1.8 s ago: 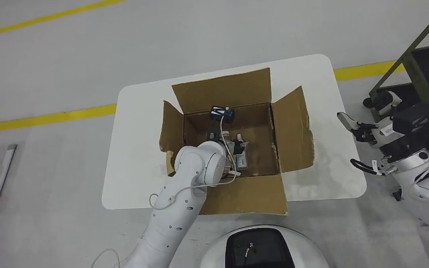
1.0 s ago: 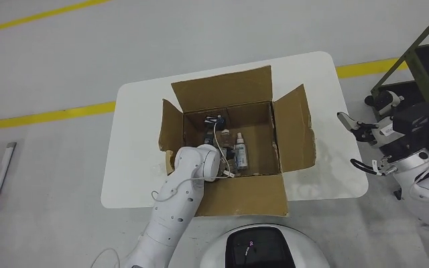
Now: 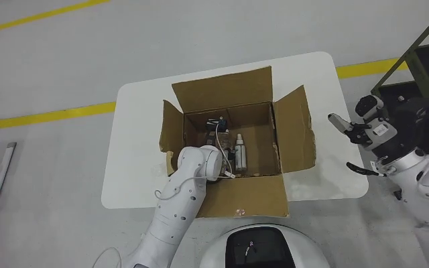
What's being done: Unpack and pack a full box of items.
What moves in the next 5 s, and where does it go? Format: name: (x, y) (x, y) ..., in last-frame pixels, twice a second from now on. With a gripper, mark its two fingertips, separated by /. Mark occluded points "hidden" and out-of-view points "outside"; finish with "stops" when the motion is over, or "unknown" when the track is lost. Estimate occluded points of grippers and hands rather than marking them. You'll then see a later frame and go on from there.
open cardboard box: (233, 142) (237, 140) (240, 138) (253, 130) (257, 128) (256, 128) (253, 128) stops
clear plastic bottle: (226, 151) (225, 145) (225, 139) (208, 116) (170, 111) (146, 127) (155, 154) (169, 177) (172, 177) (176, 176) (177, 176)
white spray bottle: (241, 153) (240, 152) (239, 152) (249, 144) (255, 142) (253, 143) (247, 143) stops
robot's left gripper: (213, 150)/(236, 154) (218, 148)/(235, 151) (217, 140)/(235, 143) (202, 115)/(223, 117) (157, 104)/(180, 103) (134, 129)/(156, 126) (146, 160)/(165, 159) (160, 175)/(177, 175) (159, 173)/(190, 173) (153, 167)/(190, 166) (152, 166)/(190, 164)
robot's right gripper: (327, 118)/(364, 99) (303, 132)/(320, 123) (314, 124)/(314, 124) (337, 112)/(337, 112) (339, 111)/(339, 111) (337, 111)/(337, 111) (333, 115)/(333, 115) (332, 116)/(333, 116) (332, 114)/(345, 111) (356, 88)/(386, 69) (274, 124)/(282, 118)

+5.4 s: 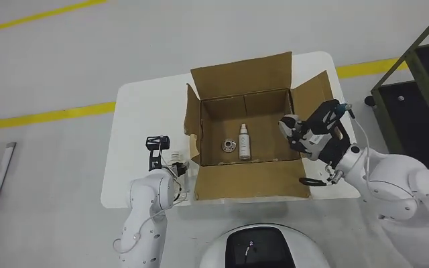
robot's left gripper: (152, 166)/(190, 164) (133, 136)/(176, 130) (150, 108)/(198, 115) (147, 119)/(192, 126) (147, 119)/(191, 123) (115, 120)/(161, 113) stops
robot's right gripper: (278, 122)/(278, 122) (270, 126)/(271, 126) (266, 130)/(266, 130) (269, 134)/(270, 134) (271, 132)/(272, 132) (260, 123)/(260, 123) (258, 124)/(258, 124) (258, 124)/(258, 124) (245, 121)/(245, 121) (237, 129)/(238, 129) (222, 136)/(254, 124)

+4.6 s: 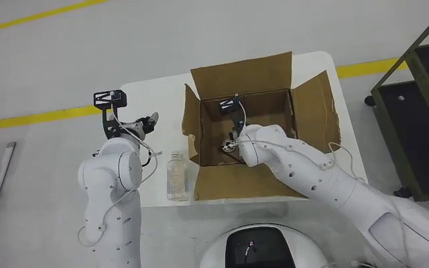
white spray bottle: hidden hidden hidden hidden hidden (237, 137) (244, 118) (275, 100) (312, 83) (369, 117) (357, 155)
robot's right gripper: (236, 130)/(238, 129) (222, 136)/(257, 122) (231, 140)/(260, 131) (232, 144)/(259, 135) (236, 145)/(253, 139) (237, 140)/(247, 137) (235, 117)/(244, 117) (242, 111)/(247, 113) (281, 87)/(285, 88) (376, 112)/(386, 113) (350, 159)/(363, 157)

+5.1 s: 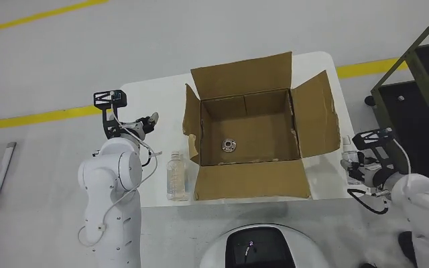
white spray bottle: (351, 161) (341, 167) (332, 168) (328, 168) stops
robot's right gripper: (343, 162)/(355, 160) (331, 168)/(343, 166) (324, 167)/(336, 164) (327, 157)/(351, 154) (350, 92)/(350, 92) (250, 121)/(250, 121) (242, 123)/(242, 123) (232, 128)/(232, 128) (225, 134)/(227, 133) (219, 142)/(234, 135) (219, 146)/(236, 138)

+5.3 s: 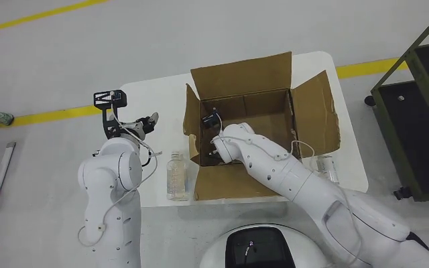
round metal flange: hidden hidden hidden hidden hidden (280, 86) (302, 83) (340, 76) (374, 79) (373, 114) (369, 123)
robot's right gripper: (220, 147)/(236, 139) (224, 145)/(231, 141) (222, 142)/(229, 138) (227, 120)/(235, 119) (250, 108)/(253, 112) (252, 101)/(253, 106) (329, 72)/(319, 78) (337, 73)/(326, 79) (390, 70)/(383, 76) (374, 114)/(378, 118) (367, 124)/(374, 127)

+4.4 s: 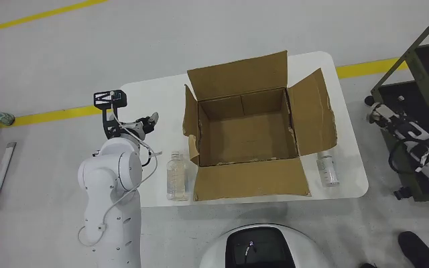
round metal flange: (374, 113) (370, 121) (365, 129) (350, 134) (345, 149) (340, 154) stops
robot's left gripper: (114, 121)/(160, 115) (114, 121)/(160, 115) (114, 121)/(160, 115) (114, 121)/(160, 115) (114, 121)/(160, 115) (114, 121)/(160, 115) (114, 121)/(160, 115) (114, 121)/(160, 115) (114, 121)/(160, 115) (125, 127)/(170, 128) (131, 147)/(173, 155)
robot's right gripper: (379, 108)/(382, 111) (367, 124)/(374, 126) (366, 124)/(373, 127) (349, 130)/(358, 130) (343, 146)/(353, 146) (338, 151)/(347, 150) (329, 146)/(355, 145) (367, 80)/(367, 80) (344, 73)/(345, 73) stops

